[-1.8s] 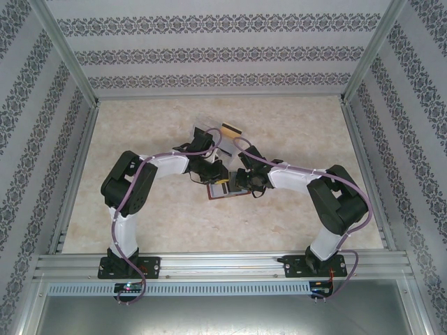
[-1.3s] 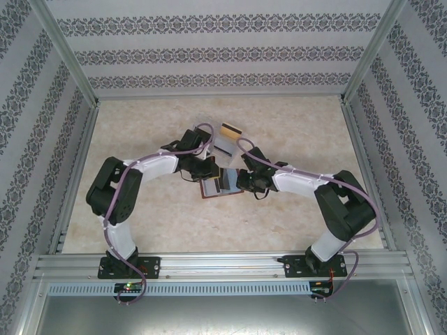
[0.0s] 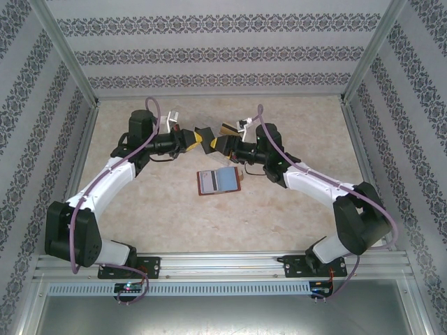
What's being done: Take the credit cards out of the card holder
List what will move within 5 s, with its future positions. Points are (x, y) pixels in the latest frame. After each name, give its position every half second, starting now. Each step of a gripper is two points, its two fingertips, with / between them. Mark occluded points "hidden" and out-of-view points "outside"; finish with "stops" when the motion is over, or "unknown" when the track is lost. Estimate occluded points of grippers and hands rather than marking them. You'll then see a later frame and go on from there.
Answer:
robot's left gripper: (201, 140)/(201, 139) (198, 144)/(199, 141) (167, 159)/(180, 145) (156, 163)/(173, 151) (157, 168)/(174, 155) (157, 169)/(174, 156) (158, 168)/(174, 155) (160, 169)/(175, 154) (167, 173)/(180, 157) (178, 178)/(191, 163) (191, 180)/(202, 171)
robot's right gripper: (212, 144)/(217, 148) (213, 144)/(213, 145) (218, 143)/(219, 143) (205, 131)/(206, 131) (202, 133)/(203, 133) (205, 133)/(205, 133) (205, 137)/(208, 133) (208, 132)/(219, 125) (219, 163)/(233, 163) (215, 177)/(227, 179) (218, 183)/(229, 185)

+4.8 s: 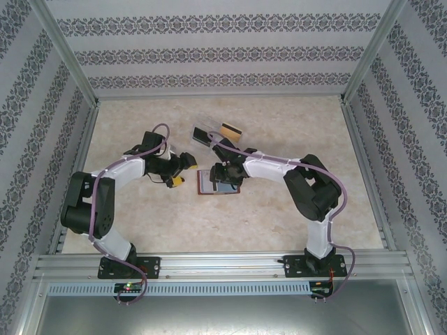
robot's left gripper: (185, 180)/(197, 167) (200, 179)/(208, 174) (204, 182)/(206, 181) (205, 184)/(207, 183) (206, 184)/(207, 184) (206, 184)/(207, 184) (206, 184)/(208, 184) (206, 184)/(209, 183) (204, 185)/(207, 184) stops

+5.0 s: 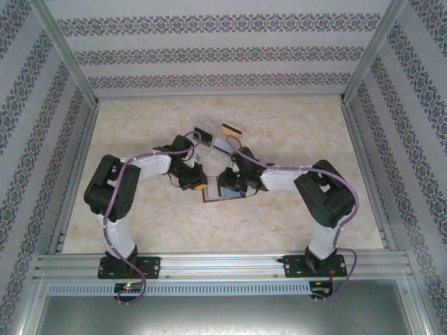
white credit card: (215, 187) (212, 188) (212, 188) (213, 188) (215, 188) (217, 188) (217, 188) (216, 188) (216, 188) (221, 187) (226, 173)
robot's left gripper: (206, 187)/(207, 186) (204, 186)/(206, 185) (204, 186)/(206, 185) (206, 186)/(206, 186) (206, 186)/(206, 186) (204, 185)/(208, 183) (209, 181)/(211, 180) (208, 187)/(209, 186) (208, 187)/(210, 186) (206, 186)/(213, 183) (197, 165)/(209, 157)
robot's right gripper: (219, 183)/(223, 185) (218, 187)/(220, 188) (219, 187)/(220, 188) (219, 186)/(222, 187) (223, 186)/(223, 186) (226, 185)/(227, 186) (223, 184)/(226, 186) (221, 185)/(224, 186) (222, 186)/(223, 186) (229, 184)/(230, 184) (231, 170)/(232, 170)

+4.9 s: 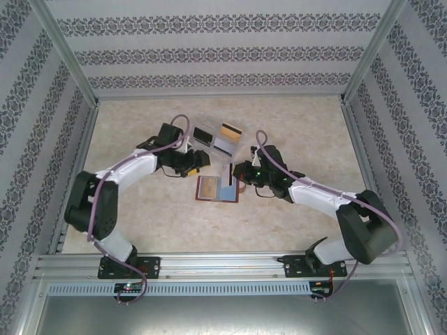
white credit card: (227, 175) (220, 163) (217, 152) (217, 151) (223, 145) (223, 136) (224, 142) stops
robot's left gripper: (199, 171)/(210, 165) (205, 160)/(214, 151) (214, 150)/(215, 148) (214, 148)/(214, 148) (188, 159)/(202, 150) (162, 166)/(184, 159) (161, 167)/(183, 160) (162, 168)/(184, 161) (162, 168)/(184, 161) (161, 169)/(183, 162) (160, 172)/(182, 164)
robot's right gripper: (233, 172)/(233, 172) (225, 159)/(225, 159) (224, 148)/(224, 148) (219, 150)/(219, 151) (225, 146)/(226, 146) (224, 136)/(224, 136) (224, 142)/(224, 142) (225, 140)/(226, 140) (223, 143)/(228, 136) (216, 148)/(227, 143) (213, 183)/(227, 183)

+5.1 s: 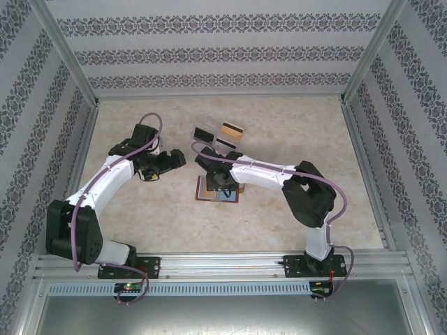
gold credit card: (210, 188) (211, 188) (212, 188) (212, 188) (212, 188) (212, 188) (212, 187) (213, 187) (222, 188) stops
robot's left gripper: (161, 172)/(182, 164) (167, 175)/(187, 165) (184, 179)/(193, 173) (200, 187)/(204, 184) (202, 191)/(207, 188) (203, 191)/(208, 188) (205, 189)/(209, 188) (210, 186)/(214, 183) (222, 187)/(228, 183) (214, 184)/(218, 182) (215, 184)/(219, 182)
robot's right gripper: (214, 185)/(227, 185) (216, 188)/(228, 188) (217, 188)/(228, 188) (218, 188)/(227, 188) (218, 188)/(227, 188) (219, 188)/(227, 188) (219, 187)/(227, 188) (220, 180)/(232, 182) (234, 176)/(246, 179) (233, 181)/(235, 182) (231, 186)/(233, 187)

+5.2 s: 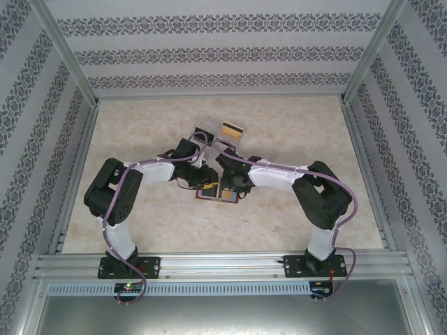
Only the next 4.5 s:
gold credit card: (224, 188) (223, 187) (223, 187) (223, 187) (217, 183) (210, 176) (207, 162) (204, 147) (203, 149) (207, 152)
robot's left gripper: (215, 185)/(219, 182) (214, 187)/(219, 185) (216, 186)/(220, 184) (217, 185)/(219, 184) (215, 183)/(215, 183) (202, 171)/(203, 171) (196, 154)/(196, 154) (198, 146)/(198, 146) (196, 147)/(196, 147) (191, 157)/(196, 148)
robot's right gripper: (231, 186)/(233, 187) (228, 186)/(230, 186) (228, 186)/(229, 186) (228, 186)/(229, 186) (228, 186)/(230, 187) (227, 183)/(231, 184) (207, 161)/(220, 166) (199, 144)/(207, 153) (204, 152)/(208, 157) (207, 154)/(208, 155)

